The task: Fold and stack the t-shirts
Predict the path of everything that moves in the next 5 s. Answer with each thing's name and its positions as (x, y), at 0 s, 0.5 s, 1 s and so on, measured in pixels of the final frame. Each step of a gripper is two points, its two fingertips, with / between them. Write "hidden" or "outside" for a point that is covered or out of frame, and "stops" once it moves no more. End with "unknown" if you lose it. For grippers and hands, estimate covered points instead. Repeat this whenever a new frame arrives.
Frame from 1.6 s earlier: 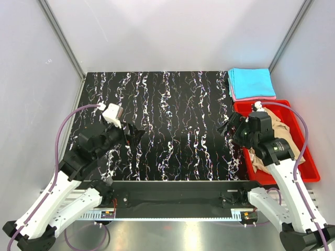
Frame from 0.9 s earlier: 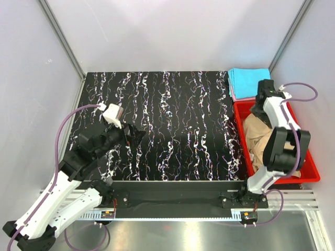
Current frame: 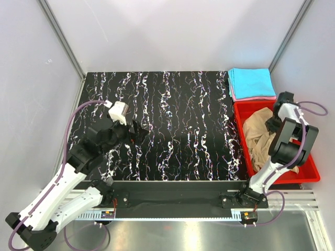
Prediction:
tan t-shirt: (268, 140) (233, 138) (202, 138) (189, 149) (189, 149) (189, 148) (191, 144) (193, 140) (201, 132) (206, 128) (192, 157)
robot's left gripper: (131, 126)/(148, 130) (125, 111)/(143, 111) (122, 131)/(140, 129) (151, 151)/(165, 149) (161, 151)/(175, 148) (153, 148)/(168, 147) (152, 150)/(165, 150) (160, 154)/(165, 154) (158, 94)/(158, 94) (135, 101)/(135, 101) (147, 128)/(147, 128)
robot's right gripper: (271, 133)/(271, 133) (267, 54)/(267, 54) (200, 127)/(206, 131) (208, 146)/(216, 150) (203, 156)/(211, 160) (206, 153)/(206, 153) (211, 135)/(211, 135) (212, 135)/(212, 135) (233, 79)/(233, 79) (261, 90)/(261, 90) (213, 124)/(213, 124)

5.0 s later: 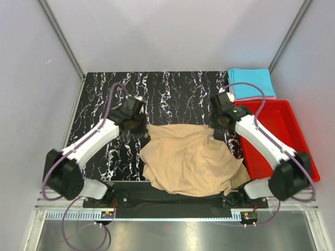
robot's left gripper: (147, 133)/(147, 133) (153, 137)/(153, 137) (157, 128)/(157, 128) (149, 127)/(149, 127) (147, 125)/(152, 121) (126, 122)/(134, 114) (126, 123)/(134, 115) (127, 125)/(134, 117) stops
robot's right gripper: (213, 126)/(213, 126) (213, 108)/(213, 108) (209, 104)/(211, 104) (173, 121)/(181, 120) (158, 133)/(163, 127) (151, 132)/(156, 125) (151, 136)/(155, 130) (155, 130)/(157, 127) stops

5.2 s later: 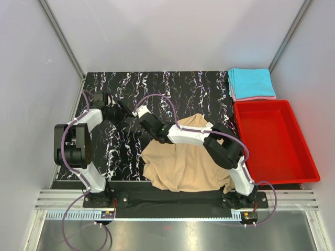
tan t-shirt: (192, 156) (192, 156) (192, 156) (193, 155) (196, 156) (200, 157) (202, 154) (203, 142) (210, 137) (207, 144) (204, 146)
robot's left gripper: (129, 124)/(136, 116) (129, 124)/(136, 117) (132, 127)/(140, 121) (137, 141)/(147, 137) (144, 157)/(154, 155) (145, 168)/(158, 167) (141, 168)/(154, 168) (150, 155)/(150, 155) (141, 129)/(141, 129) (142, 131)/(147, 131) (149, 119)/(161, 118)
robot's right gripper: (153, 129)/(157, 126) (154, 130)/(156, 128) (161, 125)/(161, 125) (200, 89)/(200, 89) (210, 90)/(210, 90) (221, 85)/(221, 85) (230, 84)/(230, 84) (233, 84)/(233, 84) (259, 77)/(259, 77) (250, 86)/(250, 86) (250, 88)/(250, 88)

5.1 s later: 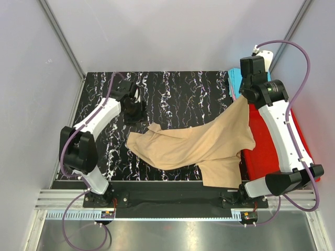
tan t-shirt: (204, 146) (204, 146) (204, 146) (204, 146) (204, 146) (204, 146) (200, 141) (195, 137) (184, 140) (172, 143) (163, 139)
robot's left gripper: (138, 126)/(148, 125) (146, 129)/(153, 124) (147, 129)/(152, 124) (147, 128)/(152, 123) (147, 128)/(151, 123) (147, 130)/(151, 126) (149, 128)/(149, 128) (138, 86)/(138, 86) (83, 67)/(83, 67) (70, 86)/(70, 86) (89, 81)/(89, 81)
robot's right gripper: (250, 88)/(250, 88) (247, 88)/(247, 88) (246, 87)/(246, 87) (246, 87)/(246, 87) (245, 88)/(245, 88) (245, 88)/(245, 88) (245, 88)/(245, 88) (250, 69)/(250, 69) (283, 69)/(283, 69) (293, 82)/(293, 82) (238, 79)/(238, 79)

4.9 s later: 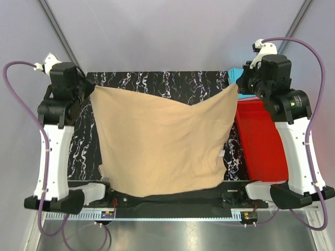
tan t-shirt: (163, 141) (166, 126) (164, 131) (162, 133) (162, 133) (162, 133) (162, 133) (162, 133) (162, 133) (163, 131) (171, 122)
robot's left gripper: (90, 81)/(90, 81) (103, 98)/(103, 98) (107, 138)/(107, 138) (102, 132)/(102, 132) (103, 134)/(103, 134) (103, 134)/(103, 134) (103, 133)/(103, 133) (103, 133)/(103, 133) (103, 133)/(103, 133) (103, 131)/(103, 131) (79, 77)/(79, 77)
robot's right gripper: (238, 81)/(238, 81) (213, 92)/(213, 92) (203, 148)/(208, 148) (214, 155)/(219, 160) (217, 158)/(218, 165) (217, 156)/(217, 163) (215, 154)/(215, 161) (215, 156)/(215, 163) (213, 156)/(213, 162) (216, 155)/(216, 155) (254, 84)/(254, 84)

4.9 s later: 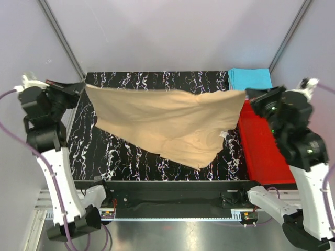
tan t-shirt: (170, 121) (177, 129) (192, 122) (207, 115) (186, 132) (158, 147) (158, 125) (158, 124) (159, 126) (160, 131) (160, 132)
robot's left gripper: (83, 82)/(83, 82) (76, 75)/(76, 75) (80, 46)/(80, 46) (62, 68)/(62, 68) (57, 66)/(57, 66) (91, 92)/(91, 92) (99, 88)/(99, 88) (99, 87)/(99, 87) (99, 99)/(99, 99) (99, 110)/(99, 110) (97, 114)/(97, 114)
robot's right gripper: (248, 89)/(248, 89) (282, 77)/(282, 77) (264, 24)/(264, 24) outside (319, 48)/(319, 48) (205, 69)/(205, 69) (196, 72)/(196, 72) (198, 74)/(198, 74) (204, 79)/(204, 79) (209, 96)/(209, 96) (210, 102)/(210, 102)

